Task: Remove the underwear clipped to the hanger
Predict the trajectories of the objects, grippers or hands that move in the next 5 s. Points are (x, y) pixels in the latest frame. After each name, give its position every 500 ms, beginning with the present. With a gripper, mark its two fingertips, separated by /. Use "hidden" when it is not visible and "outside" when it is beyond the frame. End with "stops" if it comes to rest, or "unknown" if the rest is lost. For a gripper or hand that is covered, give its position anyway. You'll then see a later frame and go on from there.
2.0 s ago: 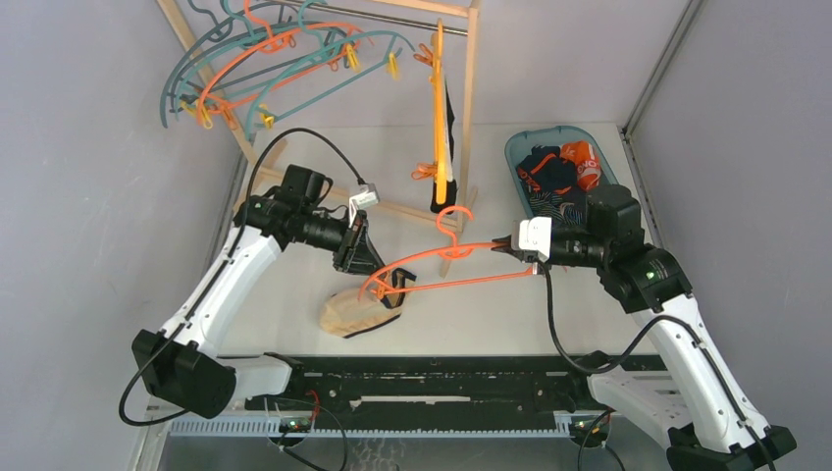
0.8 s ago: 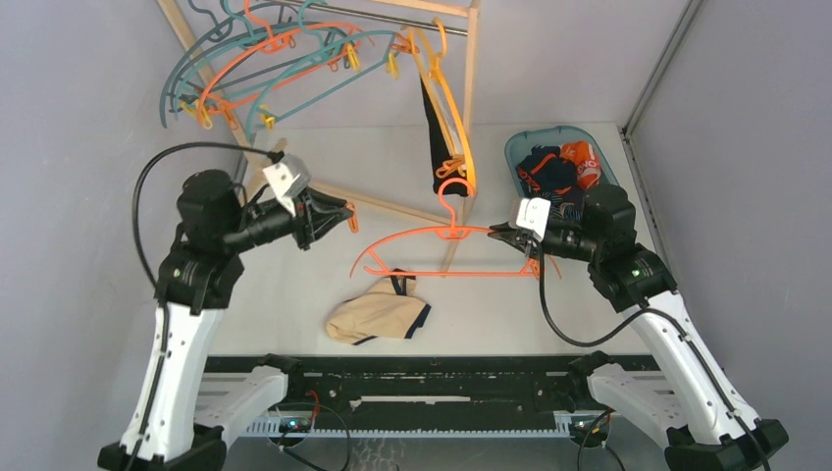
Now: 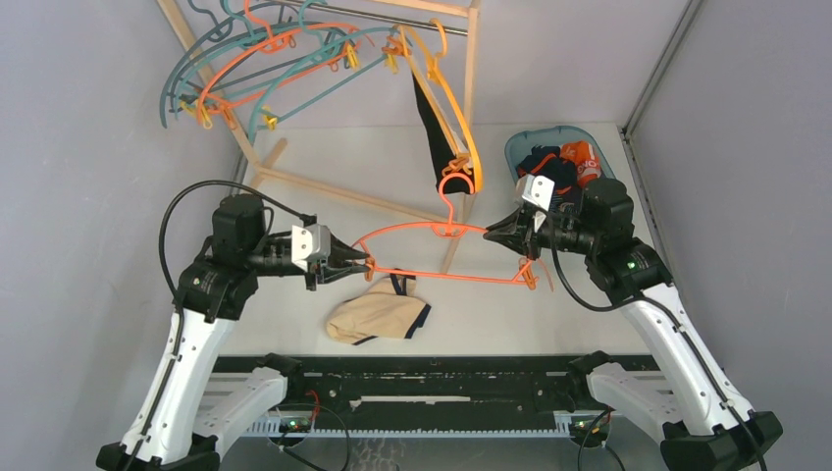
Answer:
orange plastic hanger: (450, 243) (450, 244) (449, 248) (449, 248) (445, 256) (436, 268) (433, 271) (427, 274) (368, 261) (327, 184) (329, 110)
orange clothes clip: (369, 269) (366, 268) (365, 267) (366, 268) (367, 285) (368, 307) (367, 315) (357, 315) (299, 309) (271, 255) (288, 189)
robot's left gripper: (370, 260)/(370, 266) (367, 260)/(367, 266) (366, 259)/(367, 265) (367, 262)/(367, 268) (363, 254)/(365, 298) (358, 244)/(367, 283) (372, 277)/(374, 286) (363, 287)/(363, 287) (303, 290)/(303, 290) (263, 228)/(263, 228) (279, 144)/(279, 144)
robot's right gripper: (485, 232)/(486, 230) (484, 232)/(484, 230) (482, 235)/(483, 233) (483, 233)/(484, 231) (482, 238)/(483, 236) (473, 253)/(473, 251) (473, 250)/(473, 248) (472, 258)/(474, 236) (481, 259)/(486, 227) (483, 256)/(489, 224) (486, 255)/(492, 224)

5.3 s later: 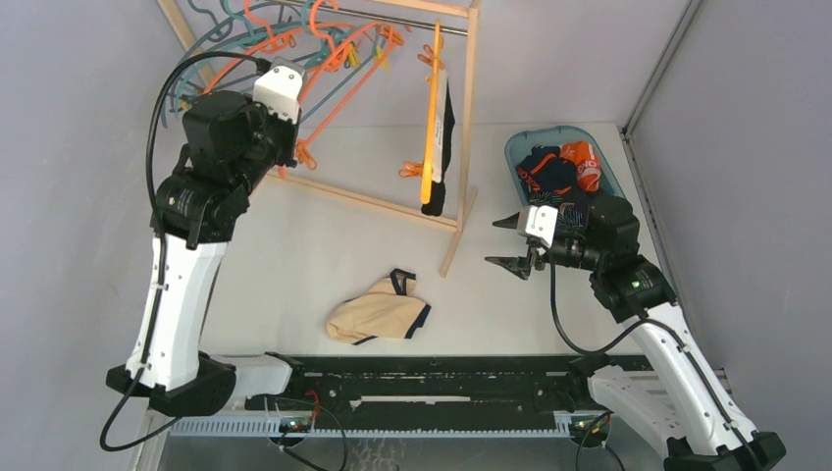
orange clothes clip: (304, 155) (316, 150) (321, 150) (324, 151) (320, 151) (319, 150) (313, 153) (310, 147) (297, 144) stops
yellow plastic hanger: (430, 111) (430, 109) (428, 107) (426, 106) (421, 104) (421, 102) (421, 100) (421, 97) (422, 95) stops
robot's left gripper: (293, 123)/(293, 123) (307, 118)/(307, 118) (312, 119)/(312, 119) (317, 122)/(317, 122) (310, 120)/(310, 120) (300, 124)/(312, 130) (276, 141)/(310, 158) (317, 222)/(340, 253) (354, 278)/(356, 313) (362, 300)/(359, 334) (363, 317)/(363, 319)

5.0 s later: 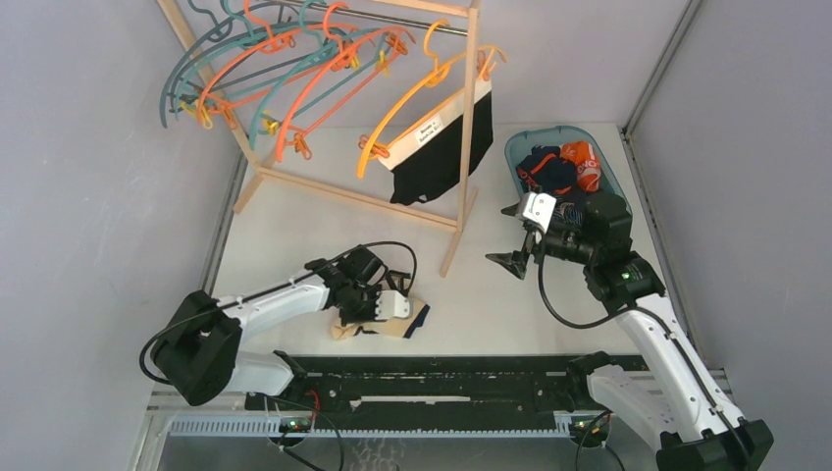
beige underwear with navy trim: (382, 312) (405, 284) (443, 278) (456, 274) (493, 233) (555, 184) (591, 198) (593, 205) (593, 200) stops
orange clothes clip: (302, 146) (311, 148) (310, 150) (315, 151) (319, 154) (316, 151) (311, 150) (312, 150) (308, 147) stops
robot's left gripper: (363, 315)/(362, 321) (394, 270)/(394, 270) (445, 264)/(445, 264) (446, 261)/(447, 265) (407, 222)/(416, 262) (357, 184)/(384, 229) (317, 171)/(356, 210) (294, 140)/(339, 172) (319, 116)/(360, 149) (347, 82)/(381, 112) (372, 106)/(390, 124)
robot's right gripper: (487, 253)/(501, 211) (473, 274)/(478, 233) (457, 289)/(454, 248) (452, 275)/(452, 274) (496, 229)/(497, 227) (565, 181)/(567, 181) (591, 179)/(611, 175) (566, 178)/(600, 167) (503, 223)/(526, 196) (494, 248)/(509, 216) (494, 251)/(508, 219)

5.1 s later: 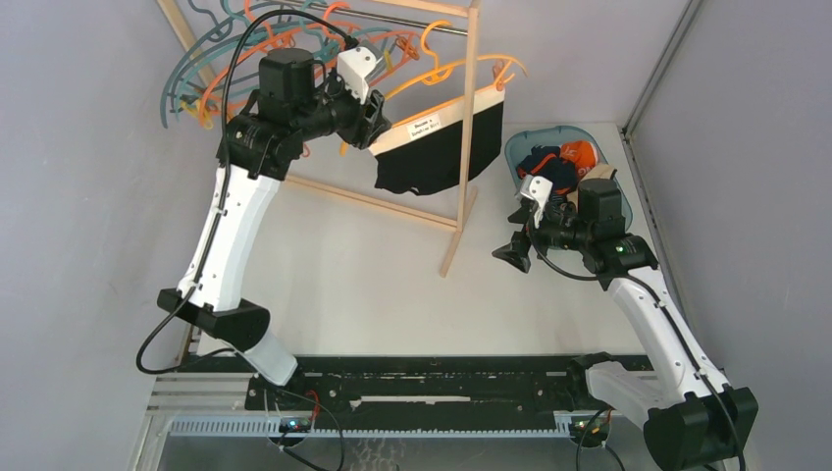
yellow plastic hanger: (430, 83) (429, 78) (422, 72) (412, 70) (399, 78) (378, 140) (390, 244) (403, 261) (415, 273) stops
black underwear with cream waistband: (438, 143) (442, 140) (442, 134) (434, 130) (426, 131) (385, 183) (376, 281) (392, 291) (406, 296) stops
robot's left gripper: (374, 107)/(390, 123) (385, 115)/(386, 116) (382, 116)/(384, 118) (370, 123)/(372, 124) (361, 123)/(363, 124) (316, 181)/(317, 183) (322, 256)/(323, 259) (349, 263)/(349, 266) (356, 256)/(357, 258) (357, 254)/(357, 257) (359, 250)/(359, 252)
robot's right gripper: (494, 251)/(508, 219) (494, 252)/(508, 220) (493, 252)/(507, 221) (493, 252)/(507, 221) (493, 254)/(506, 223) (490, 257)/(502, 226) (491, 239)/(508, 211) (493, 241)/(501, 220) (488, 267)/(491, 249) (487, 272)/(486, 261) (487, 270)/(486, 264)

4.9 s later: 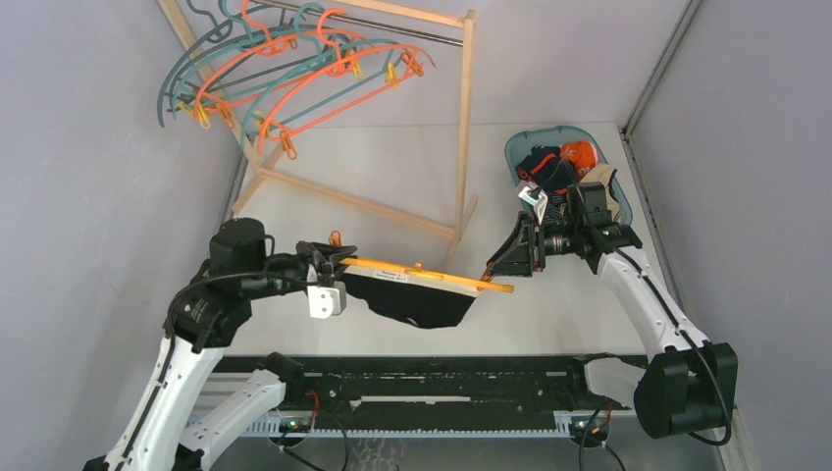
yellow plastic hanger: (417, 272) (418, 267) (418, 262) (420, 257) (421, 260) (424, 259) (427, 254) (429, 255) (431, 246) (434, 242) (437, 243)
black underwear with cream waistband: (408, 297) (409, 294) (410, 291) (407, 286) (400, 289) (352, 294) (351, 301) (356, 301) stops
robot's left gripper: (358, 252)/(358, 254) (358, 246)/(358, 248) (359, 242)/(359, 245) (359, 236)/(360, 238) (362, 237)/(363, 239) (364, 238)/(364, 240) (364, 233)/(365, 235) (366, 234)/(366, 236) (366, 231)/(366, 233) (371, 234)/(372, 236) (375, 237)/(375, 239)
robot's right gripper: (487, 270)/(486, 264) (487, 271)/(486, 264) (486, 269)/(486, 265) (486, 261)/(486, 257) (484, 261)/(484, 255) (484, 266)/(484, 260) (487, 263)/(488, 256) (488, 263)/(490, 244) (497, 246)/(501, 216) (478, 250)/(480, 217) (466, 250)/(466, 242)

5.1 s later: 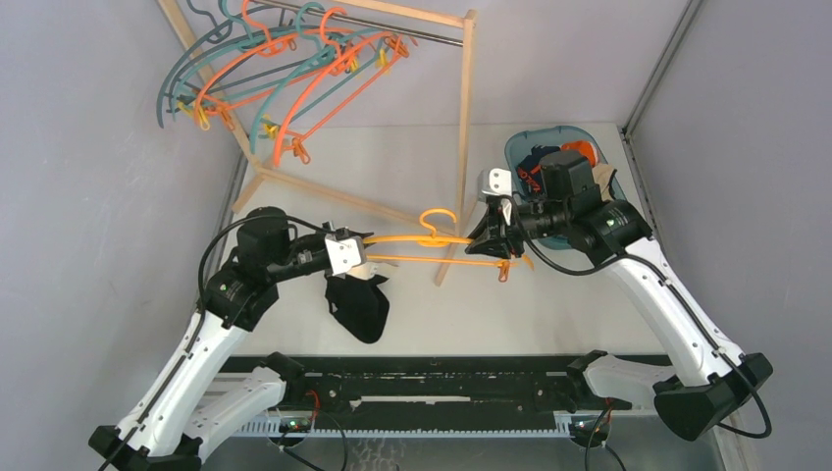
yellow plastic hanger: (437, 243) (438, 242) (450, 242) (459, 263) (459, 265) (459, 268) (458, 270) (455, 267) (454, 259) stops
robot's left gripper: (375, 237)/(375, 239) (373, 231)/(377, 243) (364, 218)/(379, 258) (366, 206)/(382, 236) (383, 237)/(390, 257) (390, 255)/(393, 265) (391, 262)/(391, 267) (391, 265)/(391, 270) (390, 263)/(391, 266) (391, 261)/(392, 265) (384, 242)/(385, 246)
robot's right gripper: (465, 249)/(465, 242) (467, 245)/(468, 242) (486, 243)/(486, 240) (494, 265)/(494, 262) (494, 268)/(494, 265) (493, 269)/(493, 266) (493, 270)/(493, 267) (493, 263)/(493, 259) (491, 248)/(491, 245) stops

